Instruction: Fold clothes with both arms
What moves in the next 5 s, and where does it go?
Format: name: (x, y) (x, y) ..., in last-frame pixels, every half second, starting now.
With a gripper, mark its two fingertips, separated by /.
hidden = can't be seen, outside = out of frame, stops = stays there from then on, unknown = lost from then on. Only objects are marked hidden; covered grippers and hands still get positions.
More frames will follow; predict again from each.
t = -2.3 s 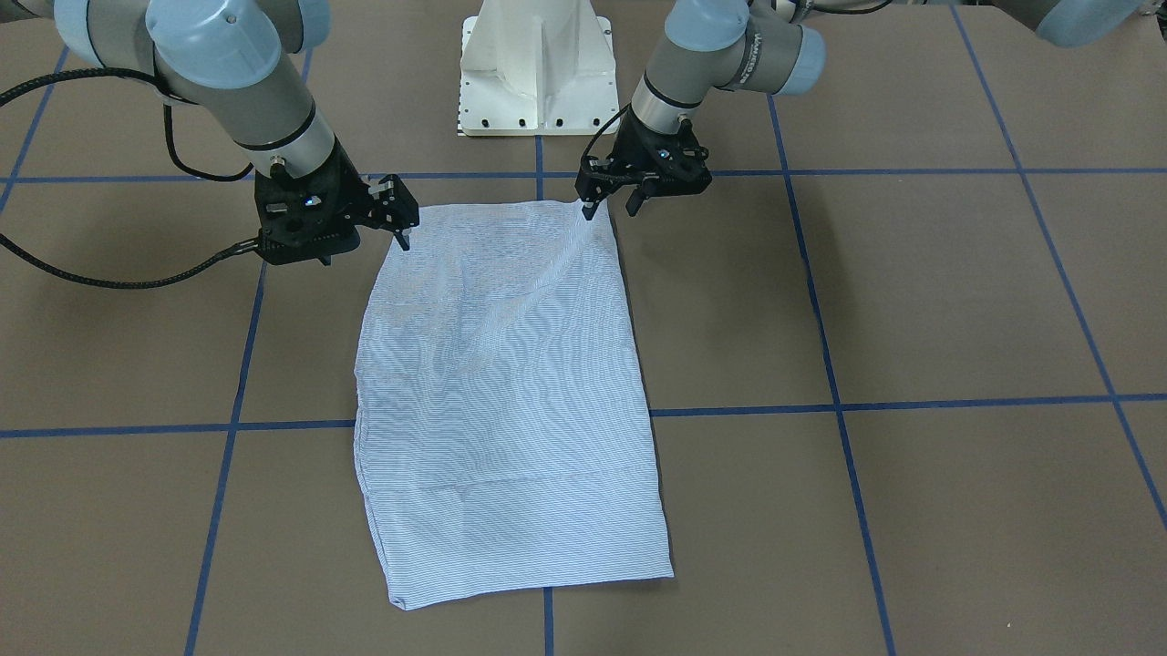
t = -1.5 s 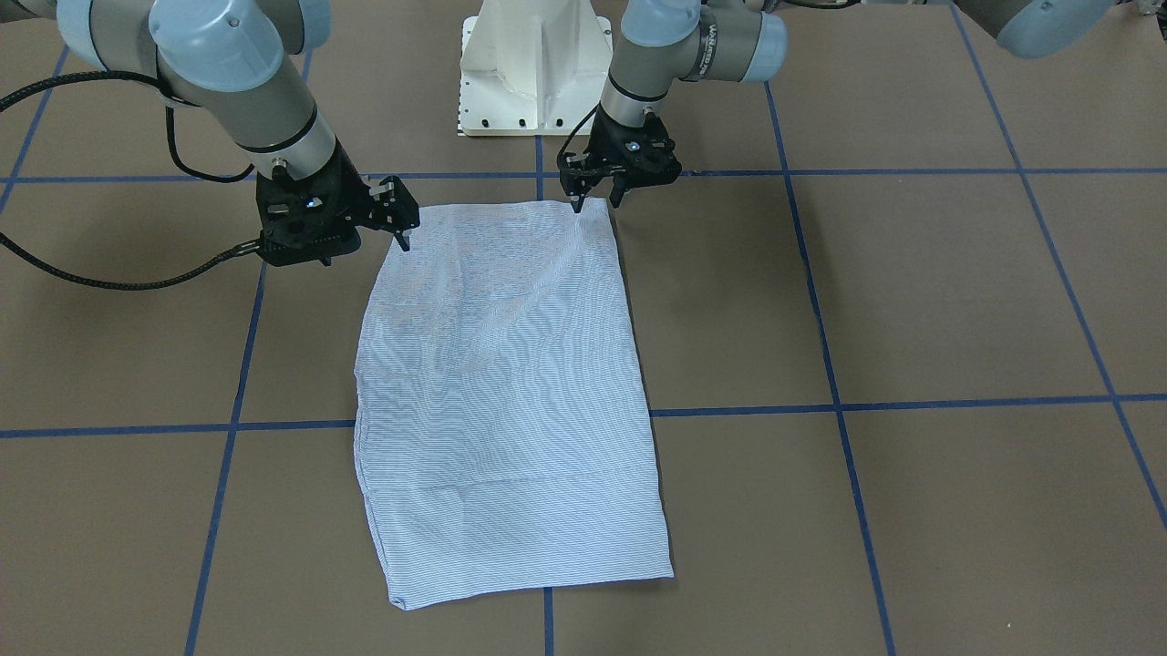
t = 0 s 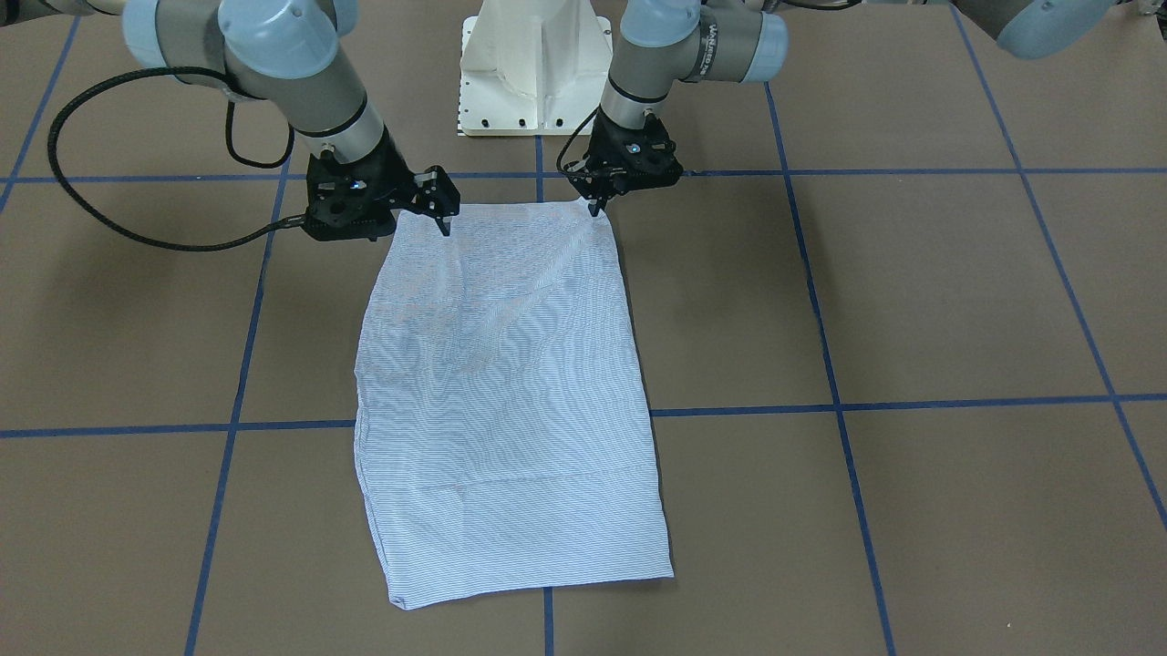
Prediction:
robot's right gripper: (446, 231)/(380, 237) (485, 217)/(427, 209) (483, 227)/(430, 209) (473, 235)/(423, 213) (471, 236)/(421, 213) (472, 230)/(423, 207) (473, 226)/(424, 203) (473, 225)/(424, 202) (468, 223)/(435, 208) (454, 220)/(451, 218) (456, 216)/(455, 216)

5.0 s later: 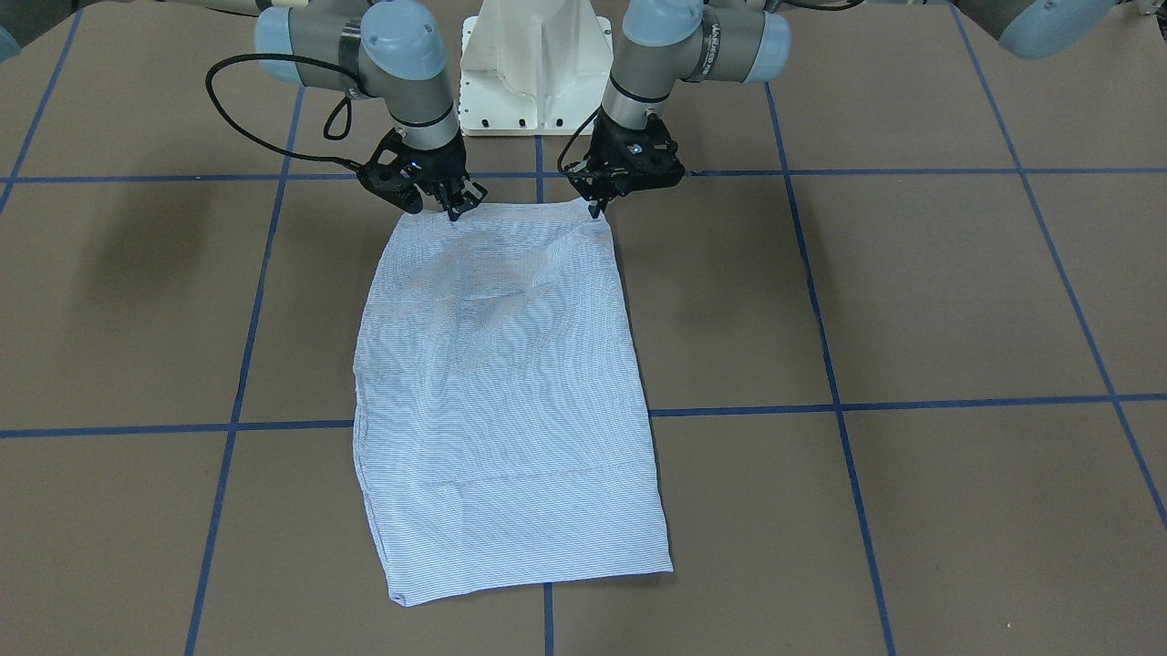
light blue striped garment: (505, 397) (495, 349) (485, 301) (489, 286) (496, 278) (501, 280) (500, 301) (500, 319) (500, 323) stops
robot's left gripper: (594, 216)/(594, 217) (589, 195)/(588, 195) (592, 147)/(592, 147) (601, 74)/(601, 74) (602, 95)/(601, 95) (606, 182)/(606, 182) (605, 292)/(604, 292) (594, 349)/(593, 350) (591, 361)/(590, 361) (639, 373)/(589, 378) (699, 371)/(636, 380)
robot's right gripper: (455, 217)/(455, 216) (457, 195)/(456, 195) (461, 119)/(460, 119) (461, 77)/(460, 77) (441, 115)/(440, 114) (439, 184)/(439, 183) (440, 283)/(440, 282) (439, 349)/(438, 348) (449, 366)/(448, 366) (463, 382)/(429, 368) (486, 370)/(423, 352)

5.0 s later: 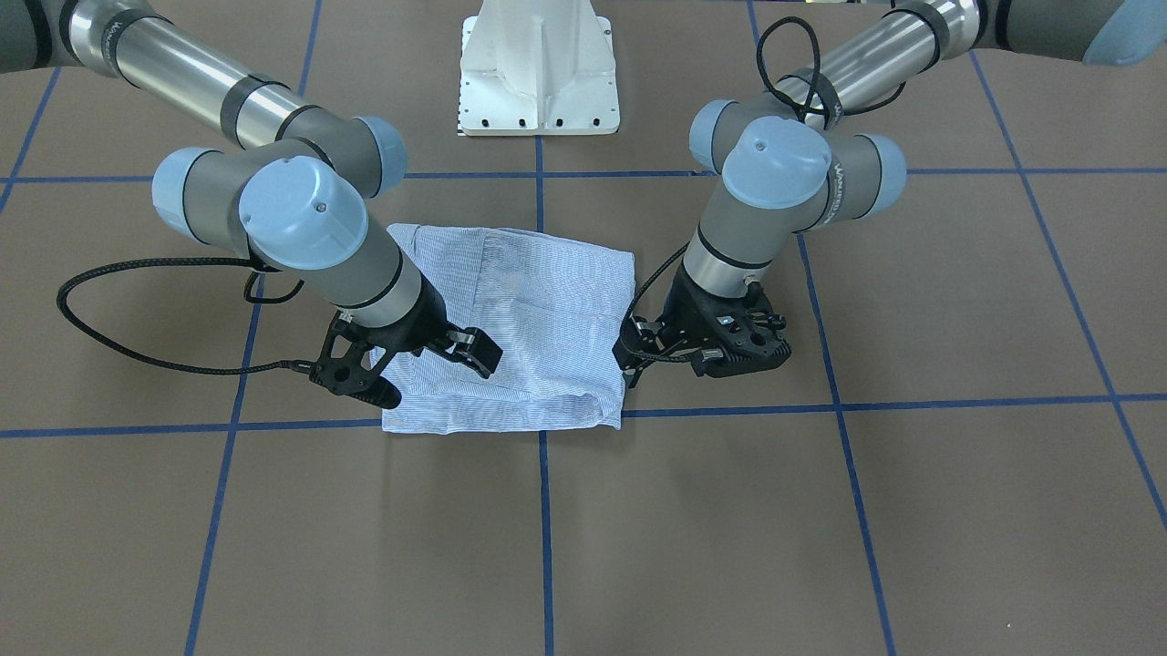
robot's left gripper: (693, 374)/(630, 383) (824, 346)/(752, 347) (1080, 356)/(992, 347) outside outside outside outside outside outside outside outside
robot's right gripper: (486, 372)/(423, 352) (403, 376)/(334, 369) (186, 409)/(103, 411) outside outside outside outside outside outside outside outside

